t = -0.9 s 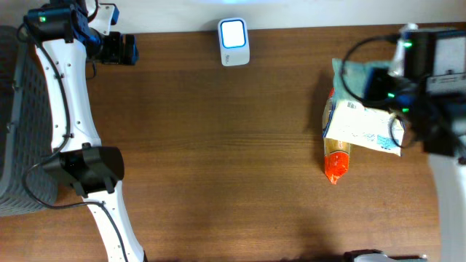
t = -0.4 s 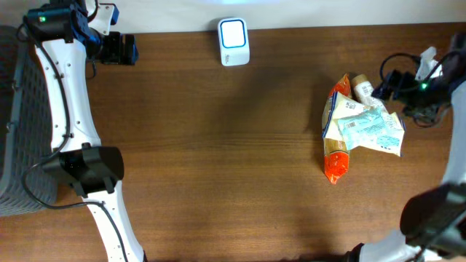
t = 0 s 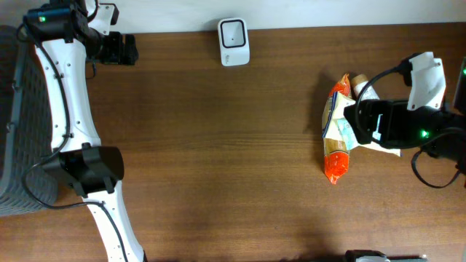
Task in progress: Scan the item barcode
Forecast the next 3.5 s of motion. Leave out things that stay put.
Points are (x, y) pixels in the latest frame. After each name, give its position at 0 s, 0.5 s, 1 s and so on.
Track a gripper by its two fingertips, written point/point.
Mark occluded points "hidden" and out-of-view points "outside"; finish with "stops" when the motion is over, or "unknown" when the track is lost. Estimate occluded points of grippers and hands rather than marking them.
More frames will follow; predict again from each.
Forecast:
robot's left gripper: (101, 55)/(137, 55) (101, 55)/(137, 55) (101, 55)/(137, 55) (101, 55)/(137, 55) (131, 47)/(174, 62) (132, 156)/(172, 165) (127, 163)/(168, 169) (127, 163)/(168, 169)
robot's right gripper: (345, 111)/(388, 108) (330, 145)/(373, 134) (321, 161)/(358, 154) stops

